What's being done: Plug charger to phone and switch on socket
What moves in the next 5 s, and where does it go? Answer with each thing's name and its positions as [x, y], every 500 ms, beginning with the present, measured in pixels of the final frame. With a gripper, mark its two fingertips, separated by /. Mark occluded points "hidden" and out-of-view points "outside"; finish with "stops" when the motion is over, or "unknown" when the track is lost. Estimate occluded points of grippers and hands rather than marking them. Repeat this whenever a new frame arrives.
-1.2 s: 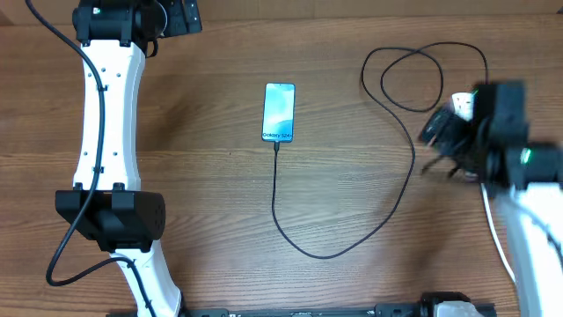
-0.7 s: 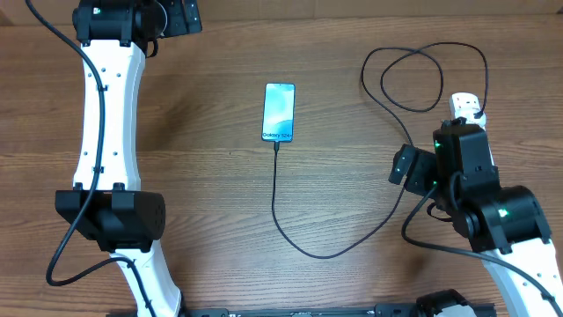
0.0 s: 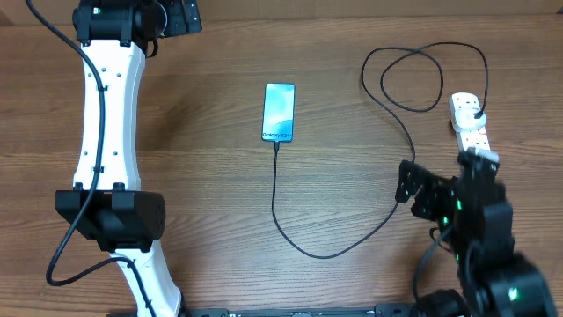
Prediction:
robot's left gripper: [144, 24]/[192, 14] [144, 24]/[191, 14] [144, 24]/[191, 14] [144, 24]/[191, 14] [144, 24]/[191, 14] [143, 46]/[190, 39] [128, 110]/[178, 101] [125, 185]/[174, 173] [141, 180]/[188, 174] [134, 190]/[182, 185] [134, 191]/[182, 184]
robot's right gripper: [402, 164]/[447, 177] [403, 171]/[448, 171] [403, 175]/[450, 172] [399, 178]/[446, 174] stops

